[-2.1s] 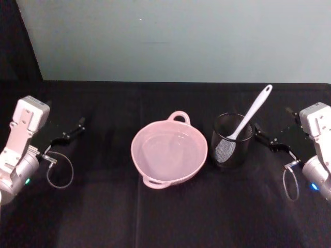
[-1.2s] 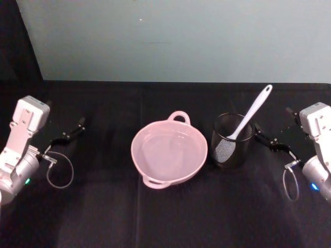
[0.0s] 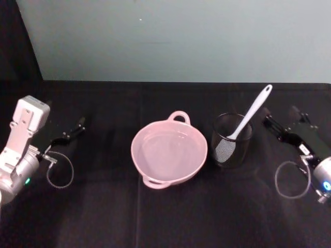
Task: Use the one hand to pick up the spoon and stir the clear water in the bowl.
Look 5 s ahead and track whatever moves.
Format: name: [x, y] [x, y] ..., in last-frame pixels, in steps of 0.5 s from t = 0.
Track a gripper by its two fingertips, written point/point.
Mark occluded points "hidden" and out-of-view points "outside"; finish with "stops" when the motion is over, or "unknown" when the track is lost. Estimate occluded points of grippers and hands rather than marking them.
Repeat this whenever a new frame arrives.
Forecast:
white spatula spoon: [242, 126] [242, 126] [242, 126] [242, 125] [242, 112] [241, 97] [241, 89] [227, 91] [193, 96] [171, 117] [159, 132]
robot's right gripper: [262, 112]/[289, 110] [253, 97]/[272, 102] [256, 90]/[267, 95] [261, 92]/[265, 93] [260, 77]/[263, 77] [249, 53]/[253, 51] [247, 48]/[251, 46] [248, 48]/[251, 46] [195, 54]/[198, 52] [167, 90]/[170, 87] [149, 103]/[152, 100]

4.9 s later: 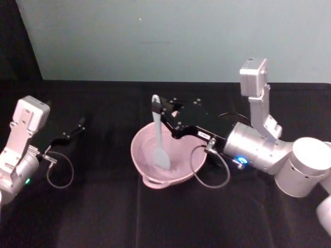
white spatula spoon: [159, 136] [159, 117] [180, 114] [171, 128] [151, 132] [169, 124] [187, 116] [163, 135] [171, 126] [179, 118] [176, 122]
robot's right gripper: [153, 106]/[156, 103] [161, 85]/[164, 83] [185, 84]/[188, 82] [165, 103]/[168, 100] [140, 104]/[143, 100] [166, 84]/[169, 82] [184, 87]/[187, 84] [154, 109]/[157, 105] [135, 101]/[138, 98] [166, 84]/[169, 81] [178, 90]/[181, 88]

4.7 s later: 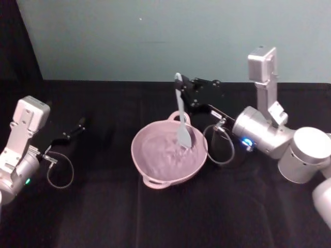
white spatula spoon: [182, 115] [172, 128] [164, 122] [157, 113] [175, 116] [173, 117] [158, 117] [154, 118] [169, 121] [167, 121] [153, 120]
robot's right gripper: [177, 84]/[180, 81] [168, 98]/[171, 95] [141, 98]/[144, 95] [151, 82]/[154, 79] [181, 82]/[184, 79] [159, 99]/[162, 96] [136, 96]/[139, 93] [148, 81]/[151, 79] [169, 86]/[172, 83] [148, 105]/[152, 102] [131, 97]/[134, 94]

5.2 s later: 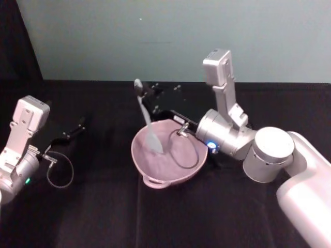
white spatula spoon: [148, 120] [169, 118] [172, 122] [151, 129] [144, 122] [164, 118] [183, 111] [200, 95] [217, 86] [232, 103] [240, 118]
robot's right gripper: [138, 89]/[141, 87] [171, 80]/[174, 77] [168, 93]/[171, 90] [133, 105]/[136, 102] [128, 93]/[131, 90] [164, 81]/[167, 78] [154, 96]/[157, 93] [150, 82]/[154, 79] [234, 43]/[238, 41] [252, 62]/[256, 61] [253, 86]/[256, 85]

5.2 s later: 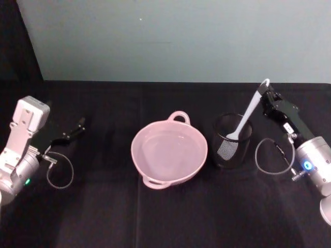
robot's right gripper: [261, 88]/[264, 88] [260, 88]/[263, 88] [262, 91]/[266, 92] [258, 100]/[272, 102] [267, 127]/[294, 124] [272, 141]/[301, 131] [261, 125]/[290, 113] stops

